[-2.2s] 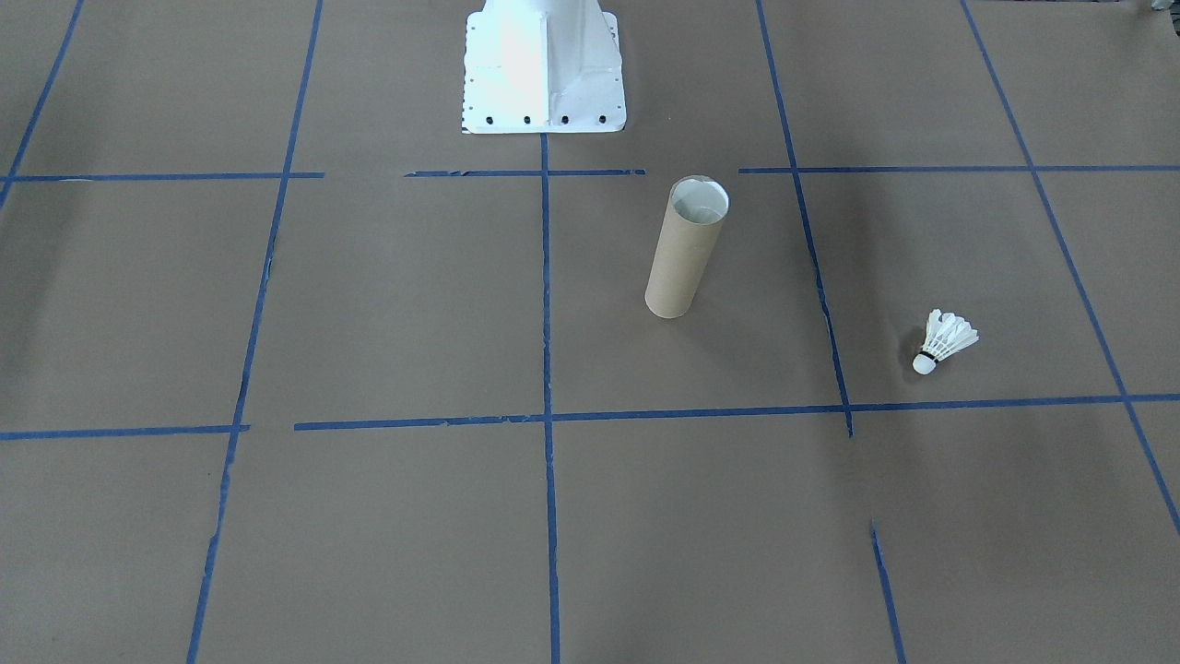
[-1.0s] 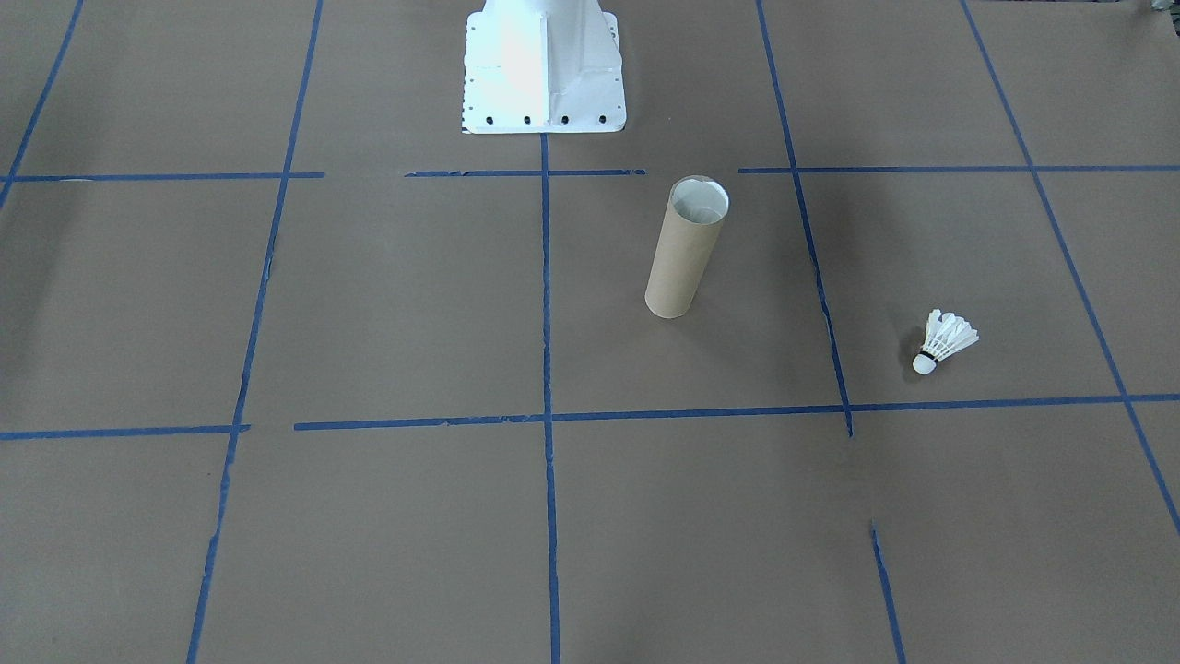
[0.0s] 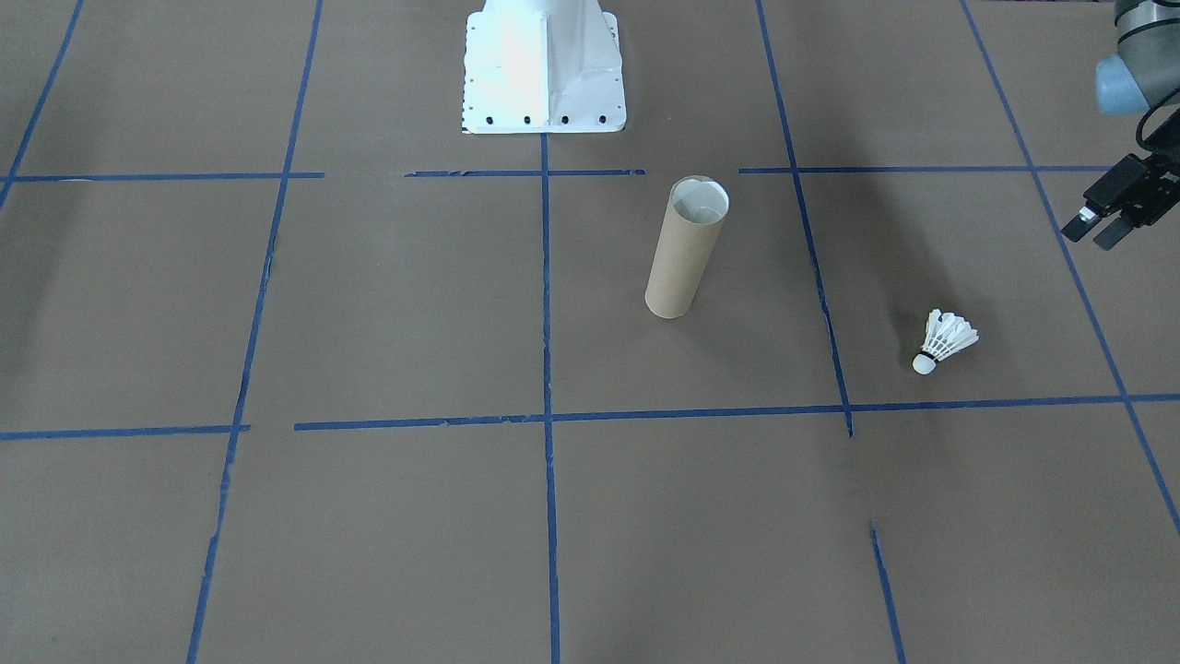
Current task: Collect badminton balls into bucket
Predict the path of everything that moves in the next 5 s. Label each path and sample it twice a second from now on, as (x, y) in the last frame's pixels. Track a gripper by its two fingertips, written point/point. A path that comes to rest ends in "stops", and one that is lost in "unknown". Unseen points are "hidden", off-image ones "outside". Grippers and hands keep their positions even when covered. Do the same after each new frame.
white feather shuttlecock: (944, 339) (944, 339) (944, 339) (944, 339) (932, 325) (919, 310) (906, 294) (896, 236) (886, 168) (866, 120) (819, 119)
black two-finger gripper: (1068, 234)/(1101, 245) (990, 282)/(1014, 285) (952, 314)/(969, 314) (940, 337)/(953, 336) (927, 324)/(939, 323) (915, 307)/(926, 307) (902, 291)/(913, 291) (891, 227)/(902, 226) (880, 152)/(892, 151) (857, 100)/(870, 97) (806, 101)/(820, 95)

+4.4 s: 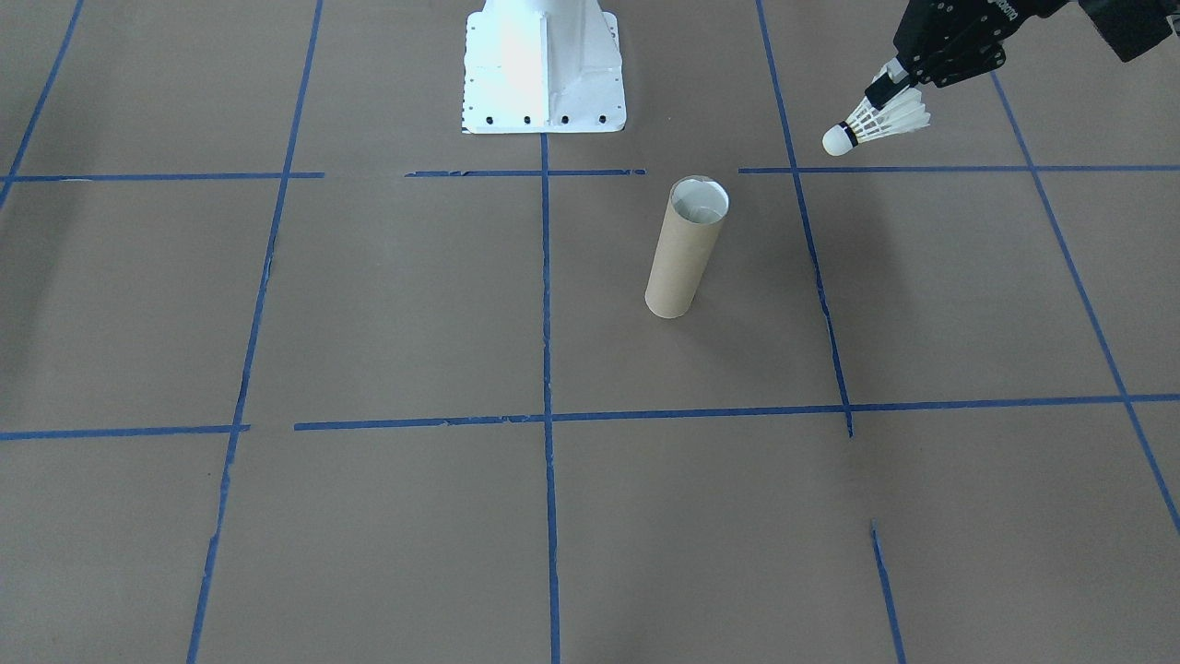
white feather shuttlecock: (879, 120) (833, 119) (786, 118) (750, 121) (732, 131) (728, 145) (723, 161) (710, 182) (699, 201) stops
black two-finger gripper: (872, 100)/(885, 98) (821, 100)/(835, 96) (770, 101)/(784, 93) (728, 108)/(742, 98) (704, 124)/(719, 114) (698, 142)/(713, 133) (692, 160)/(708, 153) (681, 170)/(711, 167) (676, 181)/(723, 182) (718, 198)/(791, 209) (759, 216)/(859, 235)

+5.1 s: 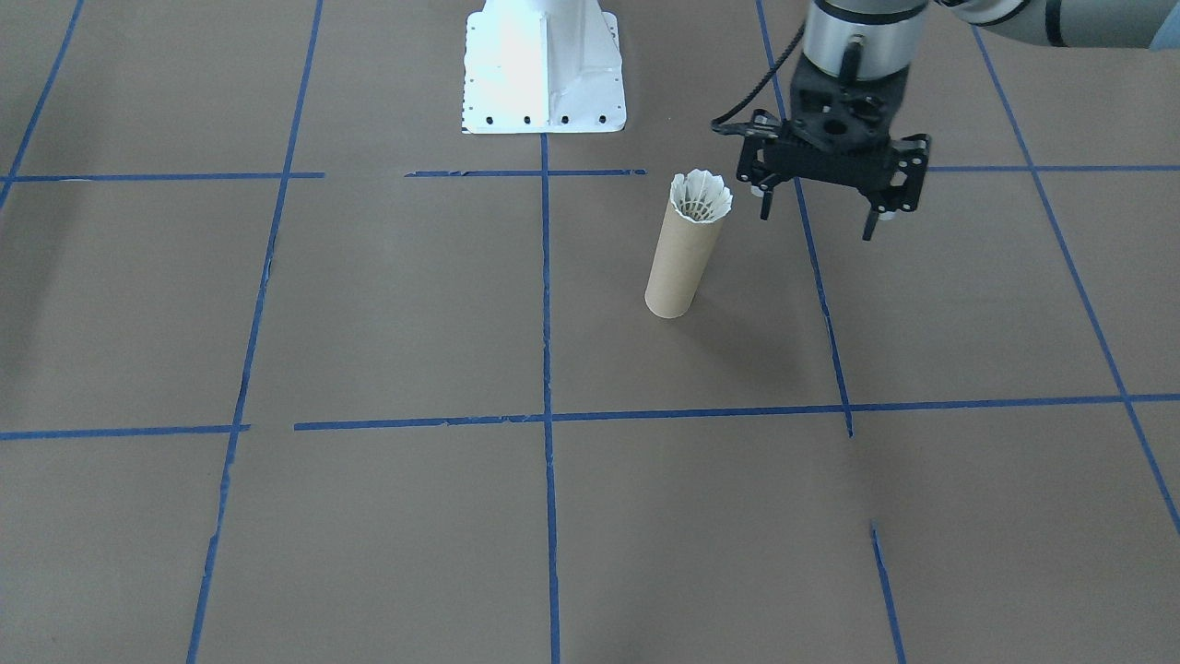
black two-finger gripper: (763, 218)/(867, 238) (935, 264)/(1040, 288) outside outside outside outside outside outside outside outside outside

